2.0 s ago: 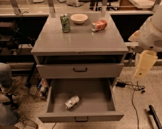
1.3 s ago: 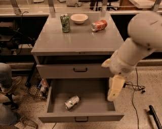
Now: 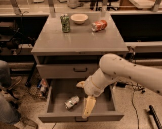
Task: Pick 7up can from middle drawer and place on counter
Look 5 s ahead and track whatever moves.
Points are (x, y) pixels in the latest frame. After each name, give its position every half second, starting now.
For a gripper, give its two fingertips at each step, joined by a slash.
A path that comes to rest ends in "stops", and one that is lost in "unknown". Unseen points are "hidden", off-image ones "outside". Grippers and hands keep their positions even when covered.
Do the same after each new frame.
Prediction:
yellow-fingered robot gripper: (77, 85)/(84, 117) (75, 86)/(82, 116) (73, 87)/(80, 115) (72, 87)/(78, 113) (72, 85)/(77, 110) (71, 85)/(75, 108) (70, 85)/(74, 107) (71, 85)/(73, 108) (71, 87)/(73, 109) (71, 90)/(72, 109) (71, 96)/(72, 108)

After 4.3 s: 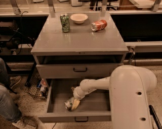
silver 7up can: (72, 103) (71, 103) (71, 103) (73, 102) (78, 99) (82, 97) (91, 91) (99, 80) (102, 76) (107, 62) (110, 48)
yellow-fingered robot gripper: (71, 88)/(72, 110) (71, 94)/(72, 108) (70, 98)/(71, 109) (73, 96)/(74, 107) (79, 93)/(82, 105) (83, 91)/(86, 104) (91, 84)/(94, 98) (100, 73)/(102, 87) (103, 70)/(105, 83) (109, 56)/(110, 69) (112, 42)/(113, 55)

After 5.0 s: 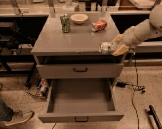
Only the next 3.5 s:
silver 7up can: (110, 48) (106, 38) (101, 34) (97, 33) (95, 35) (94, 37) stops
yellow-fingered robot gripper: (112, 42)/(113, 55) (108, 32)/(109, 45) (104, 28)/(104, 40) (100, 27)/(100, 39) (97, 29)/(98, 41) (97, 28)/(98, 43) (100, 22)/(103, 45) (121, 20)/(118, 43)

